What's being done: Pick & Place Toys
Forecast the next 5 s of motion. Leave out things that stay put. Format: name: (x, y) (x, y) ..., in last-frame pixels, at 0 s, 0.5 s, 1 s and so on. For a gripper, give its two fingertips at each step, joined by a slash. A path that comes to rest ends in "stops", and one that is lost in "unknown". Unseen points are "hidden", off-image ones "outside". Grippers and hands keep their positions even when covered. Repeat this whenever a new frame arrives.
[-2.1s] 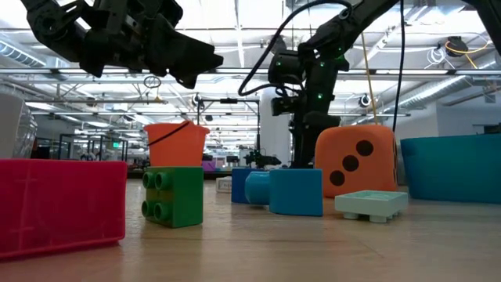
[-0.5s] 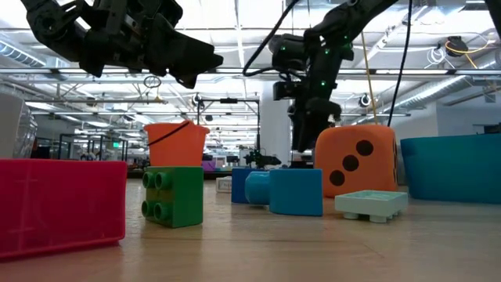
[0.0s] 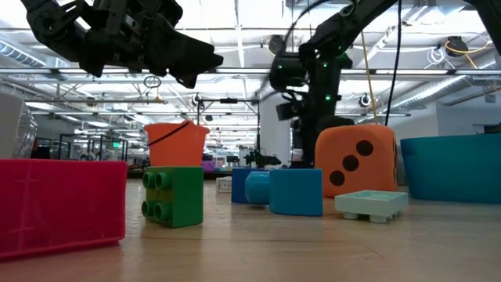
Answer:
small green toy block: hidden hidden hidden hidden (309, 157) (309, 97) (350, 89) hidden hidden hidden hidden
robot's right gripper: (323, 166)/(314, 162) (323, 172)/(314, 168) (317, 175)/(312, 172) (314, 172)/(313, 172) (308, 164)/(307, 163) (302, 88)/(302, 88) (347, 84)/(347, 84) (363, 114)/(363, 114) (376, 143)/(376, 143) (379, 144)/(380, 144) (373, 143)/(376, 141)

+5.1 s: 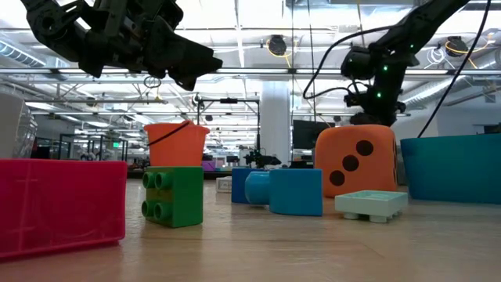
robot's left gripper: (222, 62)/(213, 52) (222, 62)/(213, 52) (217, 69)/(206, 60) (161, 89)/(156, 78) (25, 41)/(15, 4) outside outside outside outside outside outside
robot's right gripper: (371, 140)/(374, 138) (316, 93)/(320, 99) (285, 36)/(281, 49) (283, 52)/(276, 65) (289, 43)/(280, 60) (302, 44)/(293, 61) (310, 48)/(300, 65) stops

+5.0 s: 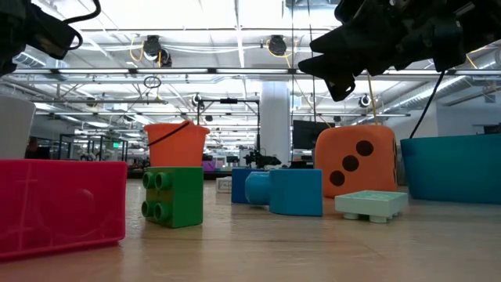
white plastic basket: (13, 143) (13, 143) (12, 141) (7, 137) (5, 132) (7, 126) (22, 127) (30, 127) (30, 129) (29, 132) (30, 136)
robot's left gripper: outside outside outside outside outside outside outside (20, 169)/(18, 168) (45, 172)/(44, 171) (34, 172)/(33, 172) outside

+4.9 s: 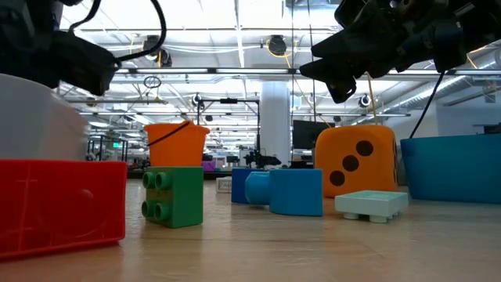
white plastic basket: (28, 135) (35, 140) (39, 142) stops
robot's left gripper: outside (53, 171)/(53, 171) (77, 141)/(77, 141) (197, 6)/(198, 3) outside (261, 0)/outside outside outside outside (255, 2)/outside (257, 9)/outside
robot's right gripper: (311, 54)/(302, 70) (311, 53)/(302, 70) (311, 52)/(301, 69) (311, 52)/(301, 69) (313, 36)/(302, 54) (300, 26)/(292, 41) (362, 18)/(346, 32) (406, 66)/(396, 76) (438, 84)/(426, 102) outside outside

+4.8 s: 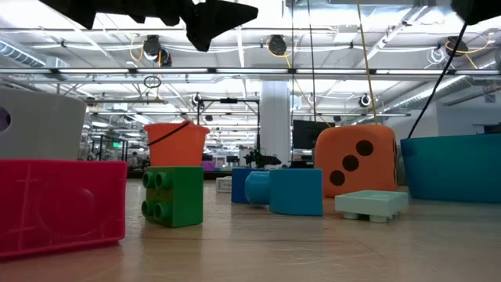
teal plastic bin: (454, 168) (454, 168) (454, 168) (454, 168) (454, 168) (454, 168) (454, 168) (454, 168) (453, 168) (448, 168) (444, 168)
robot's left gripper: (257, 8)/outside (260, 1)/outside outside (261, 3)/outside (261, 17)/outside (263, 23)/outside (263, 24)/outside (263, 32)/(268, 5) stops

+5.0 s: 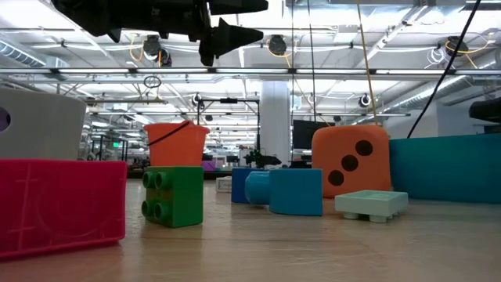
blue toy block: hidden hidden hidden (457, 78) (410, 90) hidden hidden hidden hidden hidden hidden
robot's left gripper: (264, 32)/(267, 3) (264, 32)/(267, 3) (264, 32)/(267, 3) (264, 32)/(267, 3) (263, 32)/(267, 2) (265, 30)/(265, 0) (265, 34)/(265, 6) (265, 34)/(265, 6) (265, 34)/(265, 6) (263, 34)/(265, 14) (248, 60)/(247, 46)
robot's right gripper: outside outside outside outside/(499, 83) (407, 89)/(395, 88) (363, 105)/(359, 103) (362, 132)/(357, 130) (374, 152)/(369, 150) (373, 154)/(366, 152) (353, 126)/(348, 122) (317, 39)/(313, 52)

